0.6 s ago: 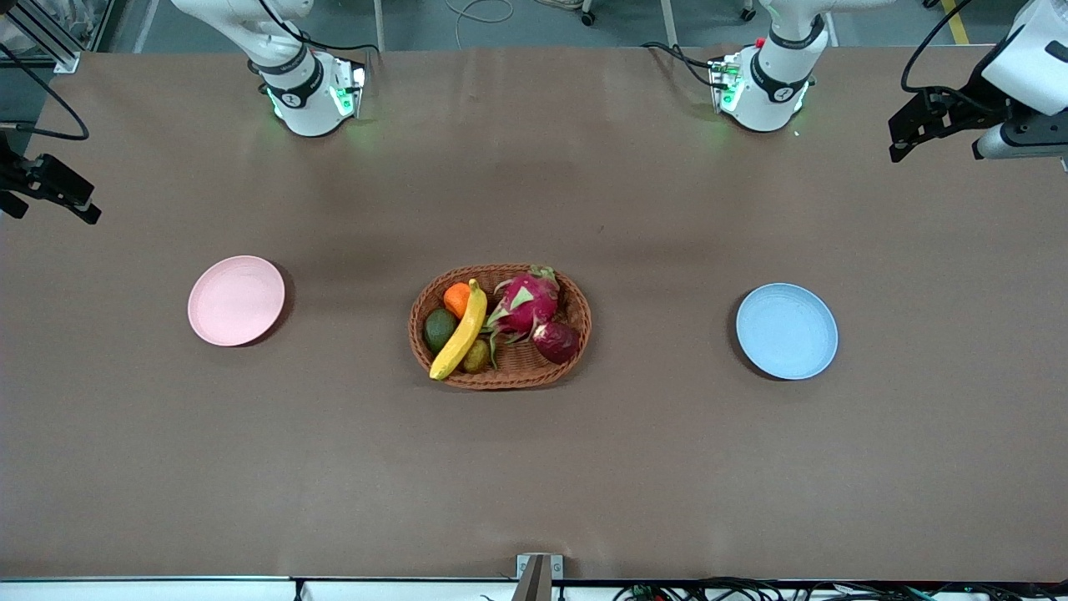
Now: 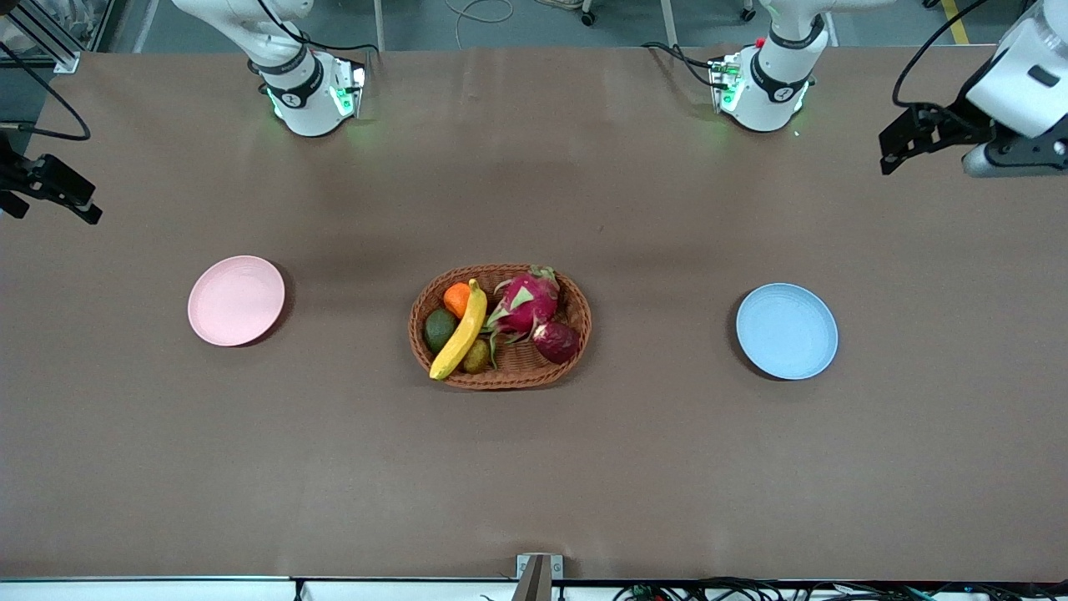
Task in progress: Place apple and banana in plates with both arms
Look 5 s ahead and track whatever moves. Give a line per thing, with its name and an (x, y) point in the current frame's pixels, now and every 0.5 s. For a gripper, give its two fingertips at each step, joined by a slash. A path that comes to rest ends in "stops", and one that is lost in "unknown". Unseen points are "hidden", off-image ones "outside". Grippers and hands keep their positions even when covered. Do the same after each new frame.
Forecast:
dark red apple: (556, 341) (556, 341) (556, 341) (556, 341) (556, 341) (560, 341) (675, 344) hidden hidden hidden (766, 307)
robot's left gripper: (886, 174)/(959, 173) (755, 259)/(818, 257) (617, 320)/(665, 304) (557, 357)/(591, 328) (540, 351)/(569, 319) (546, 358)/(570, 332) (657, 362)/(687, 335) (753, 348)/(785, 326) (764, 332)/(796, 313) (764, 338)/(805, 314) (778, 355)/(822, 328)
robot's right gripper: (28, 212)/(97, 219) (46, 221)/(112, 226) (155, 265)/(215, 262) (281, 304)/(331, 303) (388, 308)/(433, 317) (426, 307)/(465, 317) (441, 318)/(476, 326) (445, 326)/(475, 334) (447, 327)/(474, 334) stops

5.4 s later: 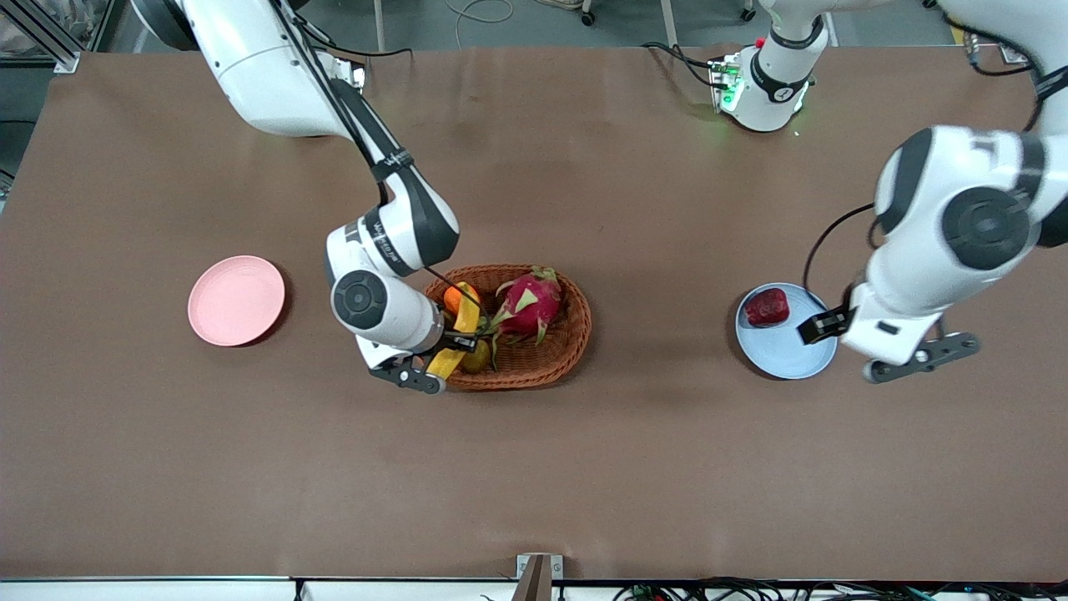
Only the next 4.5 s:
yellow banana: (459, 334) (356, 316) (290, 303) (246, 295) (230, 295) (223, 297) stops
robot's left gripper: (809, 339)/(865, 320) (857, 282)/(926, 273) (894, 183)/(967, 182) (881, 162)/(952, 162) stops
robot's right gripper: (447, 336)/(466, 341) (337, 325)/(358, 330) (241, 296)/(262, 298) (212, 290)/(231, 291) (218, 289)/(237, 289) (179, 286)/(221, 288) (16, 268)/(88, 274) outside/(65, 274) outside/(66, 266) (23, 225)/(88, 230)

